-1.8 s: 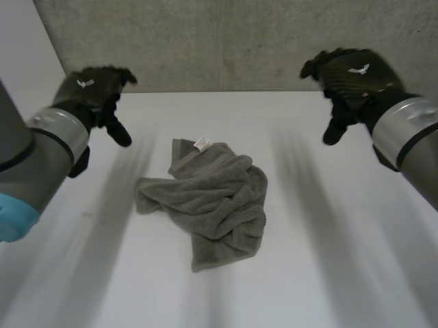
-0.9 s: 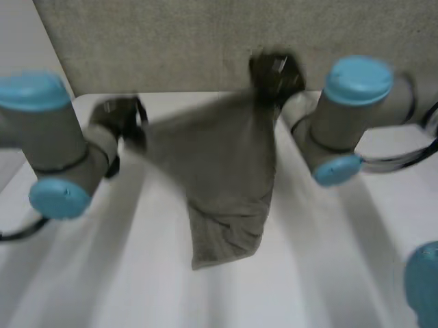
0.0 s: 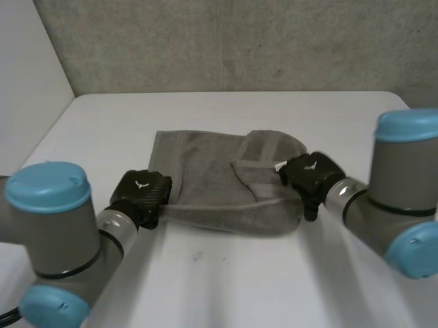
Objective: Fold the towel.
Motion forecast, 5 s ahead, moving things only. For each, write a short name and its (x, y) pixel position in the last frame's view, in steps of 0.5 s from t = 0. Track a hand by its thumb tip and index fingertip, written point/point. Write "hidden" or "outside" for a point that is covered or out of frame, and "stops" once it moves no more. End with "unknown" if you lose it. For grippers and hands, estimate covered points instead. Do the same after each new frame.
gray towel: (226, 183) (224, 195) (222, 191) (221, 132) (219, 106) (220, 156) (229, 83) (241, 154) (241, 157) stops
left robot hand: (153, 223)/(166, 200) (142, 243)/(157, 216) (127, 211)/(140, 188) (90, 105)/(103, 89) (74, 40)/(87, 29) (130, 75)/(140, 63) (129, 94)/(138, 83) (132, 175)/(142, 159) (126, 170)/(136, 153) (122, 167)/(132, 150) (122, 167)/(132, 150)
right robot hand: (310, 217)/(283, 180) (296, 186)/(259, 156) (313, 227)/(286, 194) (351, 115)/(332, 94) (371, 46)/(358, 34) (330, 94)/(315, 79) (330, 96)/(314, 79) (324, 193)/(309, 177) (318, 201)/(307, 178) (314, 207)/(306, 183) (317, 205)/(307, 175)

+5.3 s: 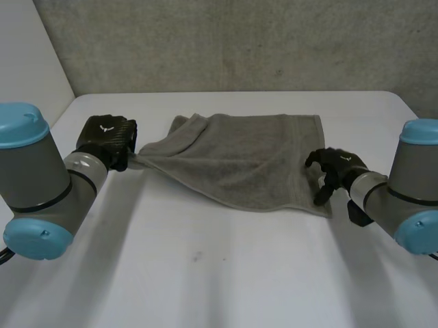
gray towel: (241, 159) (241, 159) (239, 157) (242, 166) (249, 182) (250, 185) (250, 184) (251, 165) (245, 113) (253, 87) (229, 96)
left robot hand: (123, 168)/(133, 151) (123, 170)/(133, 154) (123, 171)/(133, 154) (128, 192)/(141, 163) (138, 225)/(154, 177) (149, 247)/(173, 189) (140, 231)/(156, 184) (117, 191)/(128, 169) (63, 77)/(79, 53) (92, 14)/(103, 3) (106, 110)/(116, 94)
right robot hand: (319, 202)/(307, 164) (318, 219)/(307, 187) (322, 197)/(312, 175) (343, 189)/(330, 171) (373, 195)/(357, 175) (372, 203)/(356, 184) (376, 200)/(360, 181) (396, 171)/(386, 151) (433, 72)/(431, 52) (405, 15)/(393, 3) (349, 118)/(336, 102)

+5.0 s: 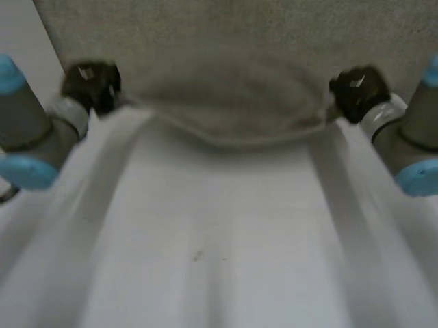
gray towel: (229, 96) (241, 163) (245, 193) (248, 180) (248, 176) (248, 177) (248, 177) (281, 180) (281, 181) (255, 189) (247, 190)
left robot hand: (106, 110)/(116, 94) (107, 199)/(122, 179) (112, 192)/(130, 172) (139, 153)/(154, 132) (134, 154)/(149, 118) (116, 170)/(131, 111) (114, 185)/(131, 120) (110, 188)/(126, 121) (108, 183)/(124, 113) (150, 170)/(171, 100) (179, 171)/(197, 102)
right robot hand: (349, 118)/(336, 102) (377, 184)/(355, 165) (382, 210)/(355, 189) (363, 174)/(349, 154) (368, 176)/(354, 147) (383, 197)/(366, 153) (379, 206)/(366, 181) (396, 179)/(383, 156) (289, 135)/(267, 102) (257, 189)/(231, 144) (288, 188)/(268, 145)

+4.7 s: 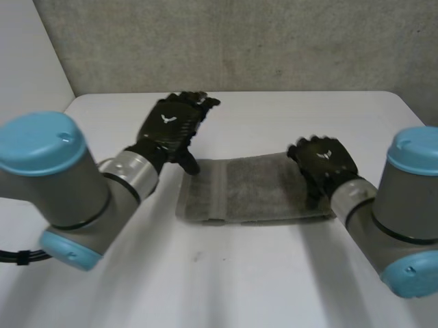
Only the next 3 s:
gray towel: (255, 189) (241, 191) (231, 193) (226, 195) (223, 197) (225, 185) (243, 126)
left robot hand: (194, 171)/(218, 102) (168, 171)/(183, 101) (167, 159)/(177, 91) (190, 191)/(195, 137) (170, 170)/(169, 103) (125, 107)/(121, 13) (115, 110)/(111, 16)
right robot hand: (312, 204)/(291, 154) (272, 178)/(252, 140) (257, 176)/(234, 130) (257, 195)/(237, 148) (292, 159)/(280, 103) (340, 101)/(335, 28) (341, 113)/(335, 42)
human hand: outside outside outside outside outside (386, 149)/(383, 137) (306, 52)/(298, 42)

